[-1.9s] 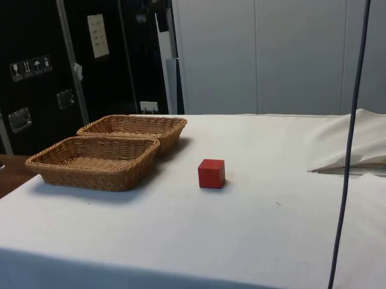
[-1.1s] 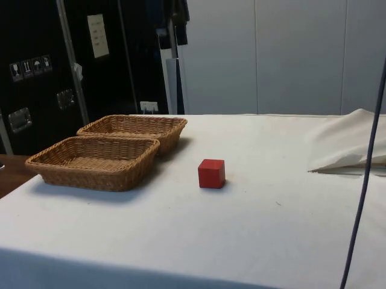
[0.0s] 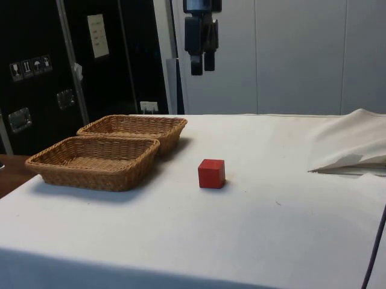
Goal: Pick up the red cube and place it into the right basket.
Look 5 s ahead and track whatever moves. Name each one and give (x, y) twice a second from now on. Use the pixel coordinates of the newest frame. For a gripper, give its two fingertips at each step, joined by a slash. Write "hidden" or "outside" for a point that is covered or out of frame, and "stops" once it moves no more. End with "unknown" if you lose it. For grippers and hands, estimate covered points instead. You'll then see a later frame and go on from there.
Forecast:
black robot gripper: (197, 74)/(209, 70) (202, 76)/(213, 72) (202, 80)/(213, 76) (200, 94)/(211, 87) (200, 107)/(212, 98) (200, 121)/(212, 110) (201, 133)/(213, 120) (202, 143)/(214, 129) (201, 156)/(213, 140) (199, 169)/(211, 151) (199, 179)/(212, 160)

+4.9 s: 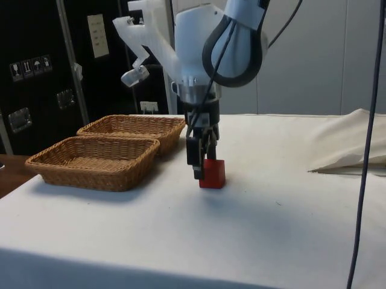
red cube: (212, 173) (212, 173) (211, 174) (210, 172) (207, 159) (204, 138) (192, 124) (171, 122) (150, 124) (136, 125) (131, 124)
black robot gripper: (199, 178)/(212, 160) (198, 181)/(211, 162) (200, 181)/(210, 165) (200, 179)/(208, 166) (197, 165)/(205, 153) (193, 144)/(202, 134) (180, 129)/(190, 120) (160, 128)/(170, 119) (137, 129)/(149, 120) (124, 130)/(136, 121) (120, 129)/(131, 121)

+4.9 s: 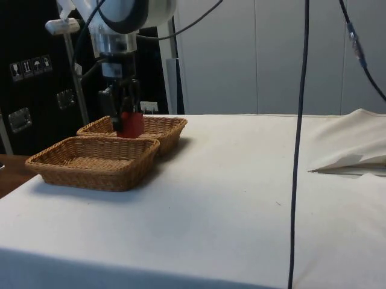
red cube: (130, 125) (138, 122) (144, 120) (145, 120) (144, 126) (140, 130) stops
black robot gripper: (118, 130)/(130, 121) (127, 127)/(137, 119) (134, 124)/(143, 117) (135, 123)/(144, 116) (133, 128)/(143, 119) (129, 129)/(145, 119) (122, 120)/(139, 111) (114, 112)/(132, 104) (109, 105)/(128, 97) (110, 100)/(129, 92) (113, 99)/(133, 90)

